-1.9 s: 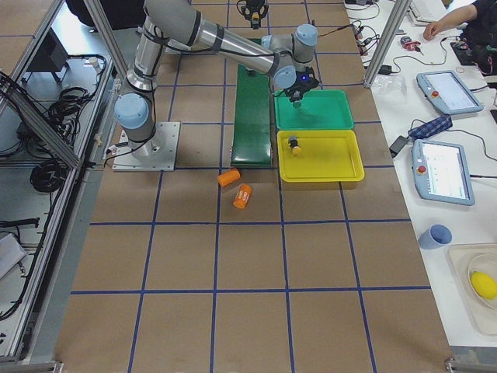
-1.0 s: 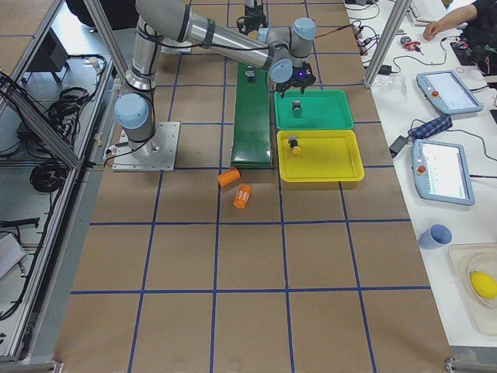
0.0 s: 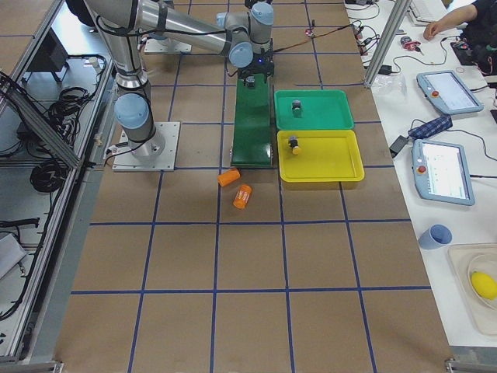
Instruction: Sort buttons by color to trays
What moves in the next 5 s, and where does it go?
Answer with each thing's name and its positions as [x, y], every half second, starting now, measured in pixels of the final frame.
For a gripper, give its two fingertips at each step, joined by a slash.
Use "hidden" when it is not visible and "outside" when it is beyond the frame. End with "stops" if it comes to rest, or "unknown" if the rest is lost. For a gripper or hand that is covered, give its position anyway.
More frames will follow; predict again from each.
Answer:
green push button: [250, 82] [250, 85] [250, 88] [253, 91] [265, 94] [277, 98] [285, 106] [288, 113] stops
robot's left gripper: [269, 13]/[254, 18] outside outside outside stops
robot's right gripper: [264, 84]/[245, 86] [261, 84]/[242, 86] [261, 88]/[242, 89] [257, 92]/[243, 93] [264, 89]/[256, 90] [282, 95]/[273, 97] [293, 109]/[285, 111] [297, 108]/[283, 111] [297, 97]/[279, 102] [275, 87]/[256, 91] [264, 81]/[245, 83]

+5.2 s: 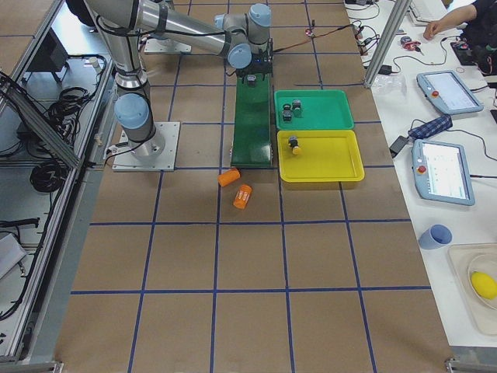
yellow push button: [252, 78] [252, 81] [252, 83] [253, 84] [263, 88] [284, 103] [302, 126] [309, 141] [315, 154] stops
robot's right gripper: [263, 81]/[244, 83] [261, 84]/[243, 85] [260, 87]/[242, 88] [255, 90]/[247, 91] [268, 89]/[260, 90] [289, 109]/[280, 112] [310, 130]/[302, 134] [322, 150]/[315, 156] [323, 135]/[312, 150] [297, 94]/[288, 111] [270, 60]/[264, 76]

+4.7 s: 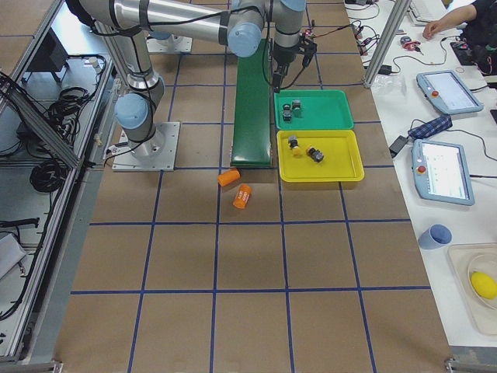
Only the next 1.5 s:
robot's right gripper: [285, 75]/[277, 92] [256, 54]/[253, 70] [238, 55]/[236, 71] [237, 54]/[235, 70]

